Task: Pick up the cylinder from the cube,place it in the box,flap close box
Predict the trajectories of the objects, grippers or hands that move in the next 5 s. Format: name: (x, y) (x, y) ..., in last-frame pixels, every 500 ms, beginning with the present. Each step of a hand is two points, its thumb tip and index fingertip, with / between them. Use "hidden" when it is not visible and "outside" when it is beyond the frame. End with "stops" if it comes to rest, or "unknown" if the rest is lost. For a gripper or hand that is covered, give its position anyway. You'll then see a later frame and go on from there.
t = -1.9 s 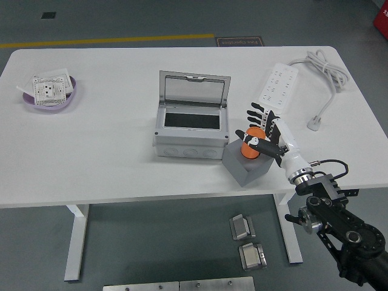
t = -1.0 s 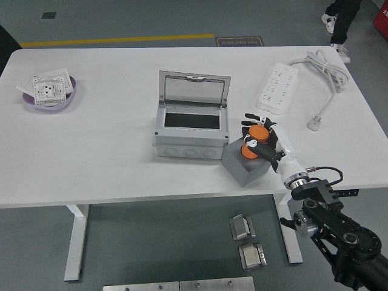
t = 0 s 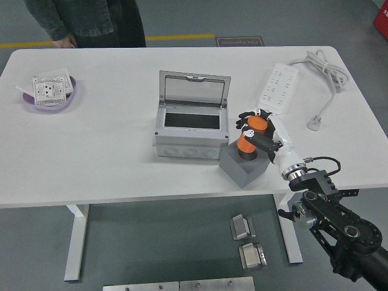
orange cylinder: (252, 135) (246, 98) (220, 82) (191, 92) (189, 110) (193, 113) (193, 119) (199, 124) stops
black and white robot hand: (244, 128)/(239, 116) (232, 93)/(227, 82) (204, 86)/(197, 76) (176, 99)/(167, 90) (173, 118)/(166, 112) (177, 121)/(170, 115) (173, 125)/(165, 107) (169, 125)/(167, 102) (163, 93)/(164, 67) (176, 76)/(179, 52) (179, 90)/(181, 67)
human hand on the left: (76, 46)/(73, 51) (85, 46)/(80, 50) (122, 36)/(120, 43) (128, 40)/(126, 46) (124, 44)/(121, 50) (128, 44)/(123, 49) (130, 43)/(125, 49) stops
human hand on the right: outside outside outside (186, 72)/(186, 87) (182, 74)/(182, 90) (182, 76)/(181, 93) (184, 76)/(183, 95) (185, 76)/(183, 97) (186, 78)/(182, 99) stops

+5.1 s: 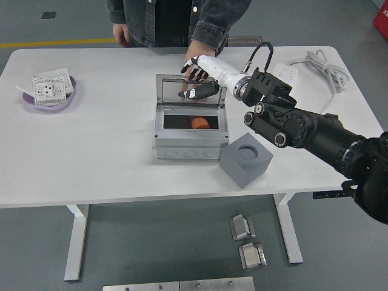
grey box with transparent flap: (191, 117) (191, 124) (190, 127) stops
black and white robot hand: (179, 94)/(181, 72) (171, 107)/(170, 82) (173, 126)/(171, 100) (183, 127)/(182, 101) (216, 114)/(219, 88) (258, 111)/(264, 95) (280, 121)/(259, 99) (266, 99)/(244, 102) (278, 90)/(244, 98) (283, 85)/(246, 94) (283, 85)/(246, 93)
human hand on the left: (129, 40)/(126, 47) (130, 36)/(129, 44) (127, 17)/(125, 22) (91, 6)/(90, 9) outside outside outside outside outside outside outside
human hand on the right: (185, 78)/(182, 100) (185, 74)/(182, 95) (182, 71)/(181, 93) (171, 65)/(176, 75) (30, 45)/(24, 48) outside outside outside outside outside outside

